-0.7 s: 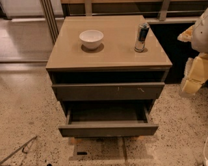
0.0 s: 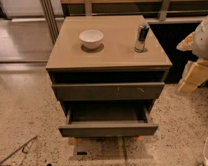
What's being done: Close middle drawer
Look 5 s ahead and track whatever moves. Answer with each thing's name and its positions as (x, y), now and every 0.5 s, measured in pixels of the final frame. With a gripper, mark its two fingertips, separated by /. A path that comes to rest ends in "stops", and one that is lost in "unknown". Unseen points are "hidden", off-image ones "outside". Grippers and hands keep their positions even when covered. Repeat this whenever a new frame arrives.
robot gripper: (177, 88)/(179, 94) (168, 88)/(169, 94) (161, 95)/(162, 101) (158, 104)/(159, 109) (160, 119)/(161, 123) (155, 138)/(156, 142) (152, 146)/(153, 149) (151, 147)/(152, 150) (149, 148)/(150, 151) (145, 145)/(146, 149) (144, 144)/(145, 148)

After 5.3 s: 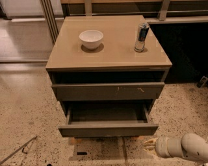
grey middle drawer: (108, 121) (108, 121) (108, 121) (108, 121) (108, 118) (108, 116) (108, 113) (108, 110) stops
robot gripper: (143, 144)/(144, 148) (141, 140)/(141, 143) (138, 136)/(138, 139) (136, 132)/(137, 134) (136, 128)/(137, 130) (136, 123)/(136, 126) (135, 119)/(136, 121) (134, 115)/(135, 117) (134, 113)/(134, 116) (135, 116)/(135, 118) (136, 122)/(137, 124)

